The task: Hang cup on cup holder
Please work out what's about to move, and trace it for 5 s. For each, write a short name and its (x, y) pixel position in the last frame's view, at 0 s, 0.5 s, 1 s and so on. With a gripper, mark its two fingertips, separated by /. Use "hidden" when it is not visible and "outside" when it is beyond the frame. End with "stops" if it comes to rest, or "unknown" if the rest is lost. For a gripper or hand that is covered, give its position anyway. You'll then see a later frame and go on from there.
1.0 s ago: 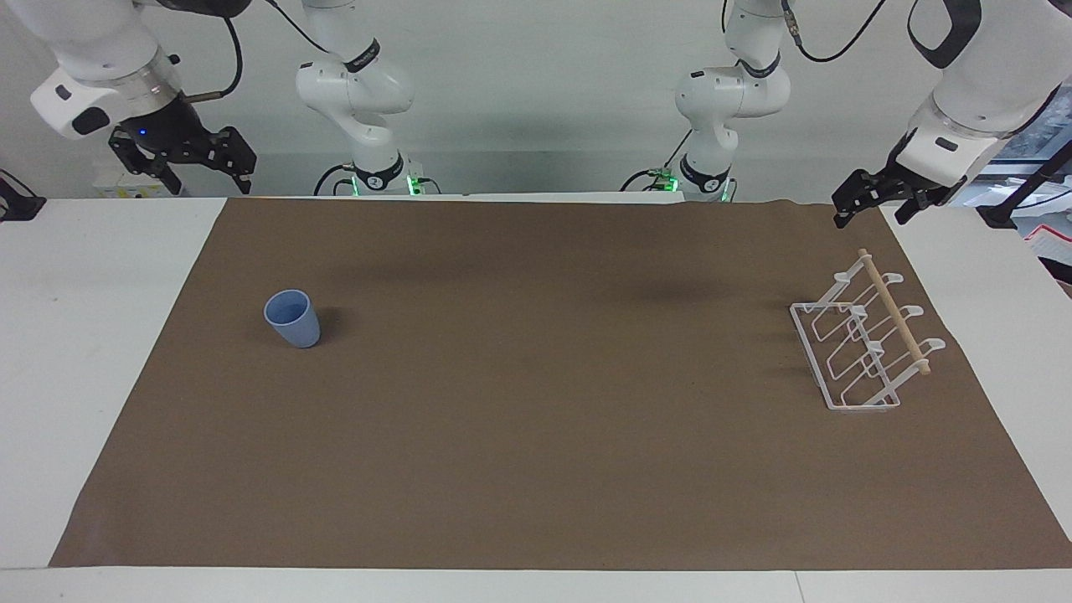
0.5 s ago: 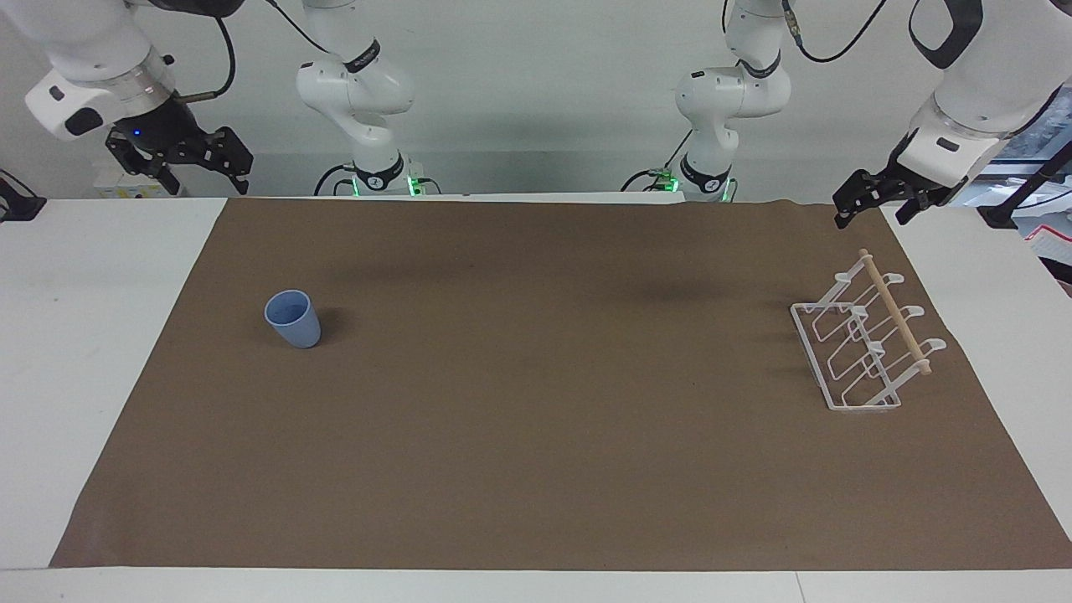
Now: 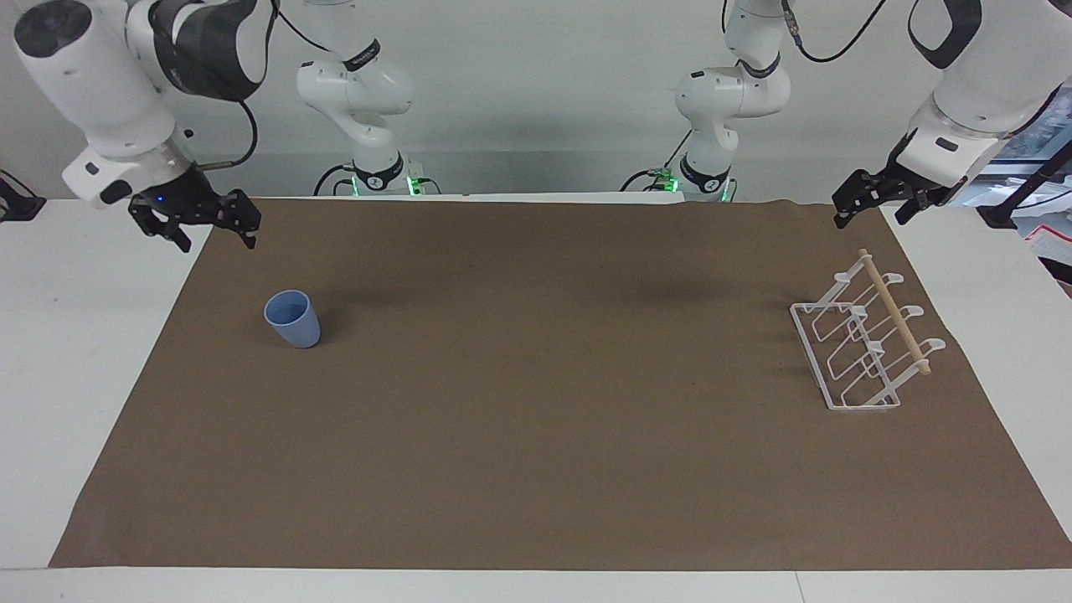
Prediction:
blue plastic cup: (293, 318) (293, 318) (293, 318) (293, 318) (360, 302) (509, 267) (639, 230) (671, 218) (673, 216) (689, 222) (770, 254)
robot's left gripper: (842, 222)/(899, 218) (841, 222)/(897, 218) (838, 219)/(894, 215) (836, 216)/(892, 212) (836, 217)/(892, 211) (820, 223)/(861, 206) (771, 228)/(777, 188) (704, 231)/(704, 187) (680, 251)/(680, 218) (685, 252)/(685, 219) (783, 278)/(784, 243)
robot's right gripper: (191, 248)/(251, 245) (220, 303)/(267, 296) (235, 317)/(275, 310) (267, 322)/(278, 319) (316, 313)/(318, 312) (493, 275)/(494, 274) (637, 232)/(639, 231) (656, 224)/(657, 223) (655, 224)/(657, 223) (642, 235)/(658, 227) (512, 300)/(547, 286)

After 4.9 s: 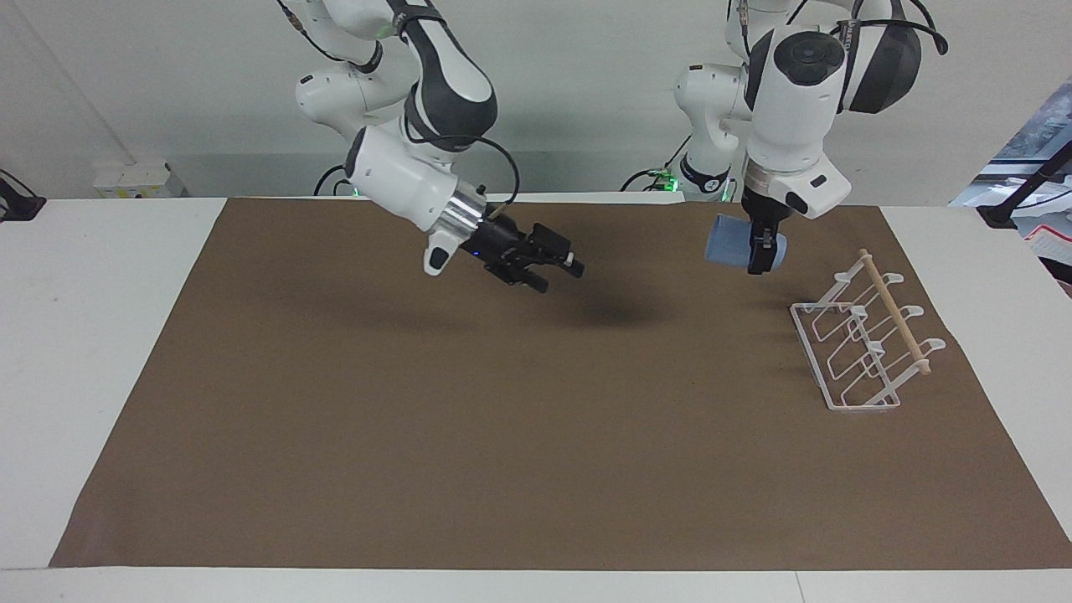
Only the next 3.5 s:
blue plastic cup: (744, 245) (844, 278) (902, 297) (908, 313) (889, 340) (862, 357) stops
robot's left gripper: (752, 270)/(751, 237) (866, 299)/(871, 258) (929, 325)/(923, 281) (934, 334)/(923, 291) (914, 358)/(904, 318) (909, 380)/(895, 329) (911, 316)/(906, 261) (917, 287)/(946, 238)
robot's right gripper: (554, 286)/(586, 271) (360, 306)/(407, 301) (252, 258)/(308, 261) (251, 238)/(309, 240) (238, 230)/(298, 234) (224, 227)/(283, 232) stops

